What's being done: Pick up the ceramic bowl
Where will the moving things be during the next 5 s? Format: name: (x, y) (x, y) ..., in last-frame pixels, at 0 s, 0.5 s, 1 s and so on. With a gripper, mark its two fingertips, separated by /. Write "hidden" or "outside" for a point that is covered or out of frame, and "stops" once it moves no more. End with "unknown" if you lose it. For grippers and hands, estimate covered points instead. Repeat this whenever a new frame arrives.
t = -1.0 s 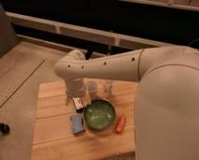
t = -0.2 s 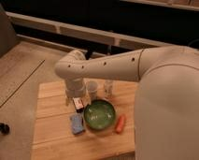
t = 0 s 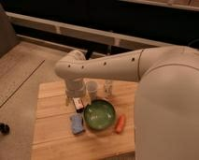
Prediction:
robot's right gripper: (69, 107)/(88, 104) (69, 106)/(88, 104) (69, 106)/(88, 104) (68, 106)/(86, 99) (72, 106)/(89, 101) (75, 110)/(92, 106) (71, 109)/(88, 103) (69, 115)/(85, 109) (76, 119)/(91, 114) (82, 117)/(86, 116) (84, 114)/(85, 113)

